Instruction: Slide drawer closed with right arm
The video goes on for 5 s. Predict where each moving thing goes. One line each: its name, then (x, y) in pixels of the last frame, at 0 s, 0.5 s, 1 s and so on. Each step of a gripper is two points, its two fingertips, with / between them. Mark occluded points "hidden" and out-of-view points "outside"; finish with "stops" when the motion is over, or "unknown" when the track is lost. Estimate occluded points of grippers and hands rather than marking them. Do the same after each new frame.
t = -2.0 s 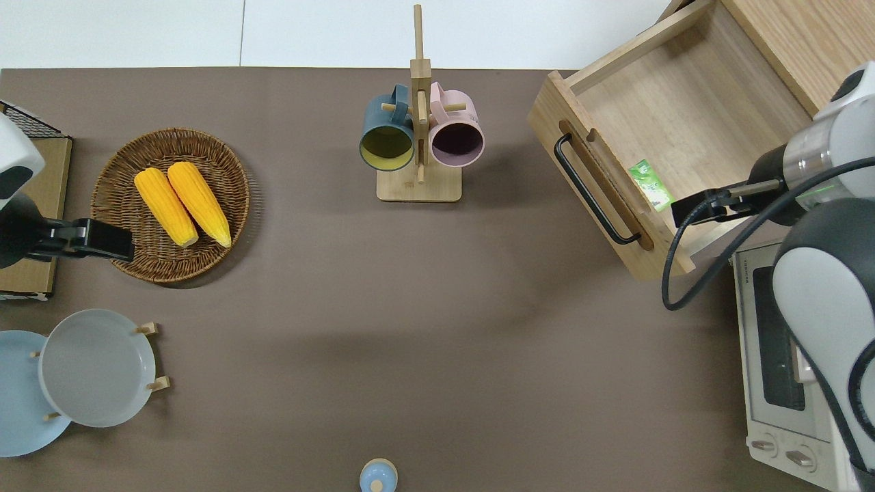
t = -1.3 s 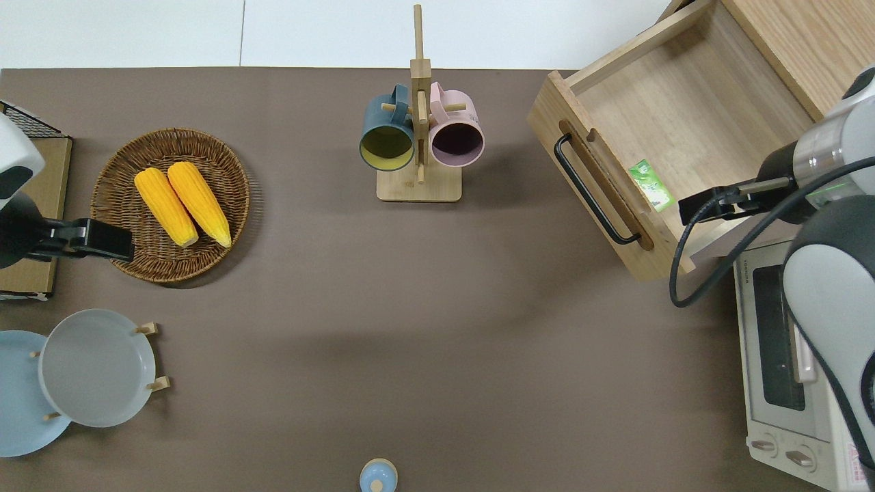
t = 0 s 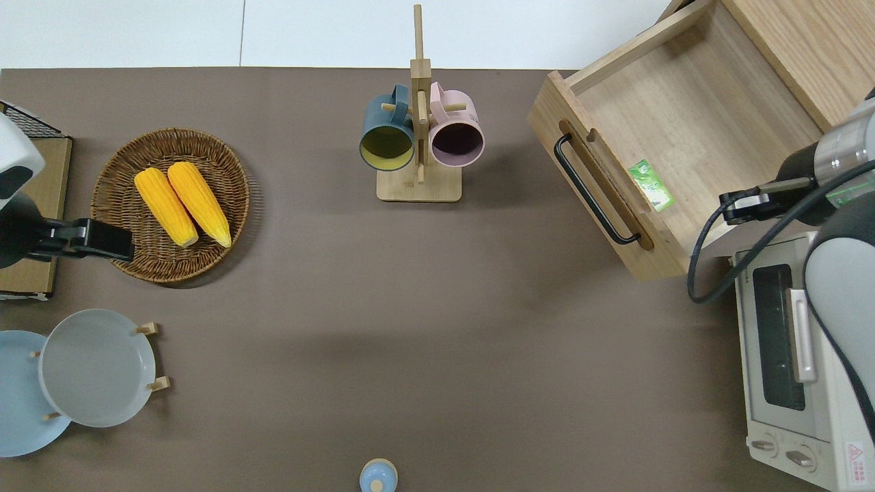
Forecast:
wooden drawer with black handle: (688, 135) (688, 135) (688, 135) (688, 135) (688, 135) (688, 135) (688, 135) (688, 135) (688, 135) (690, 134) (718, 116)
right gripper: (720, 198)/(725, 216) (665, 221)/(670, 237) (631, 227)/(636, 243) (589, 237)/(588, 254) (556, 234)/(557, 249) (533, 220)/(540, 231) (542, 209)/(549, 220) (564, 195)/(571, 206) (586, 185)/(593, 196) (603, 178)/(610, 189) (632, 160)/(639, 171)

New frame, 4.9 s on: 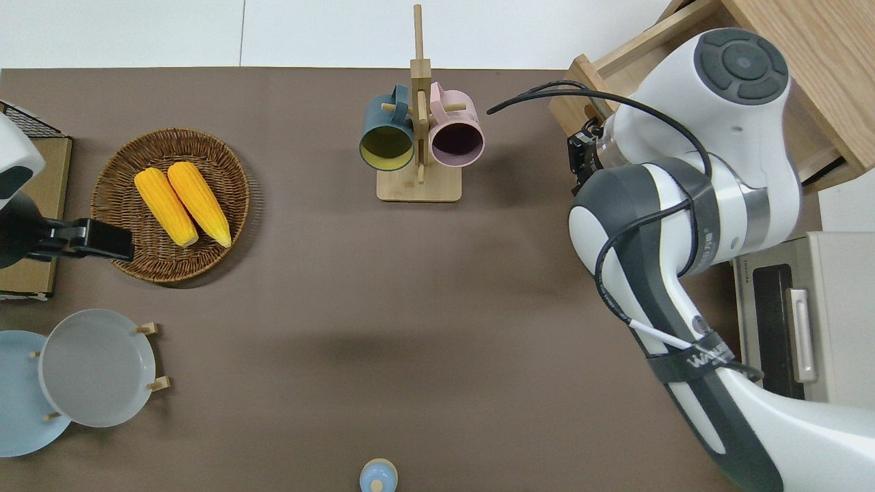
wooden drawer with black handle: (714, 119) (747, 100) (770, 86) (793, 72) (817, 58) (828, 51) stops
right gripper: (628, 163)/(634, 174) (661, 143)/(668, 154) (684, 130)/(691, 141) (707, 116)/(714, 127) (731, 102)/(737, 113) (742, 95)/(749, 106) (744, 94)/(751, 105) (744, 94)/(751, 105) (718, 107)/(725, 118) (677, 135)/(682, 146) (661, 170)/(664, 186)

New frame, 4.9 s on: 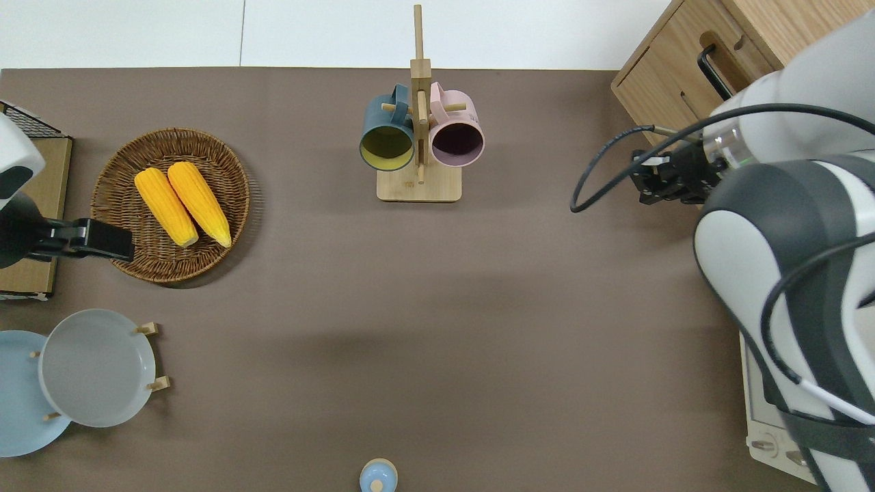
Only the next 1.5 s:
right gripper: (662, 169)/(664, 184) (657, 176)/(660, 192) (652, 181)/(654, 198) (647, 185)/(651, 203)

